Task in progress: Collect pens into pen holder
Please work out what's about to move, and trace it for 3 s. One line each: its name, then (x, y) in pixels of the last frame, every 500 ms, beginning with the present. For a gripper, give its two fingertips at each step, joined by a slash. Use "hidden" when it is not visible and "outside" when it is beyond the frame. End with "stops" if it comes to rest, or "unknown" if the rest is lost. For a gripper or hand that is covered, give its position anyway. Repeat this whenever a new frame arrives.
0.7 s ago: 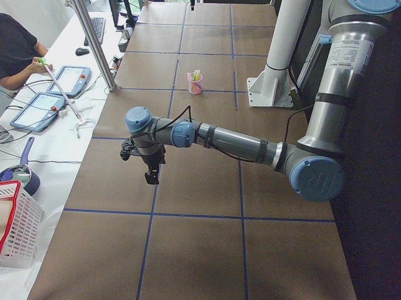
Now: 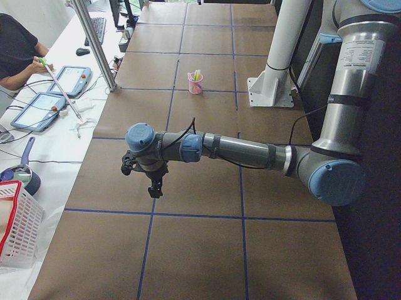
robot's left gripper: (161, 194)/(166, 173) (165, 200)/(169, 179) (163, 201)/(167, 179) (165, 205)/(170, 183) (173, 211)/(177, 188) (188, 212)/(191, 189) (195, 208)/(198, 185)

